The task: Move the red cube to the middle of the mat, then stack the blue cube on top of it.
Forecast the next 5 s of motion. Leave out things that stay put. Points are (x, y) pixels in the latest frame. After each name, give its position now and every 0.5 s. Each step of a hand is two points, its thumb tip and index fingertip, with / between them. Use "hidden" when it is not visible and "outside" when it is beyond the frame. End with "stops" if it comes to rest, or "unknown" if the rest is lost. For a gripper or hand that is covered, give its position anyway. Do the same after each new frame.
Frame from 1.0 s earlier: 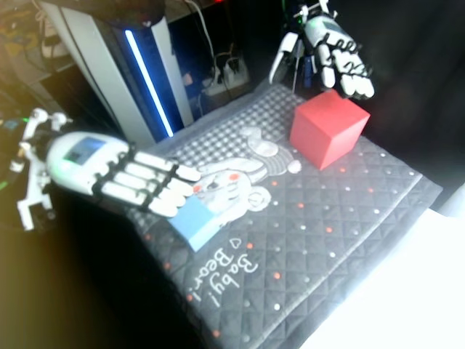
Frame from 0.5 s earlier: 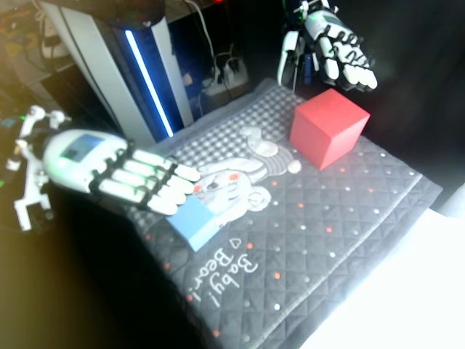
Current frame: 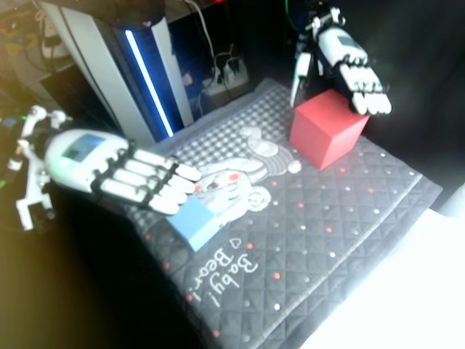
red cube: (329, 129) (329, 129) (313, 120) (292, 122) (269, 152) stops
light blue cube: (195, 222) (195, 222) (195, 222) (195, 222) (195, 222) (195, 222) (195, 222) hidden hidden (219, 152) (240, 120)
left robot hand: (139, 173)/(201, 175) (139, 173)/(200, 175) (139, 174)/(199, 176) (137, 176)/(197, 179) (138, 176)/(198, 178) (138, 177)/(198, 177) (156, 190)/(217, 195) (176, 211)/(219, 213) (177, 191)/(223, 184) (194, 152)/(250, 133) (214, 127)/(274, 97)
right robot hand: (292, 105)/(362, 113) (291, 121)/(351, 137) (275, 102)/(330, 122) (256, 93)/(302, 123) (236, 125)/(276, 167) (225, 108)/(275, 141) (264, 71)/(337, 55) (280, 63)/(378, 48) (285, 65)/(380, 48) (290, 65)/(385, 46) (296, 64)/(391, 44)

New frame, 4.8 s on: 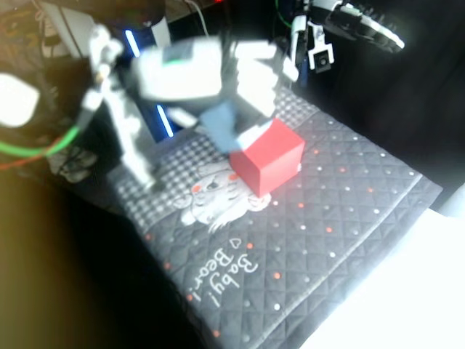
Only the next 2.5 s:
light blue cube: (234, 122) (250, 118) (261, 117) (265, 122) stops
left robot hand: (206, 132)/(270, 98) (226, 118)/(279, 95) (238, 111)/(298, 90) (234, 111)/(308, 79) (177, 124)/(257, 101) (89, 147)/(173, 148)
right robot hand: (293, 64)/(389, 45) (302, 63)/(394, 42) (307, 64)/(398, 41) (310, 65)/(399, 41) (309, 60)/(398, 39) (306, 53)/(398, 36)

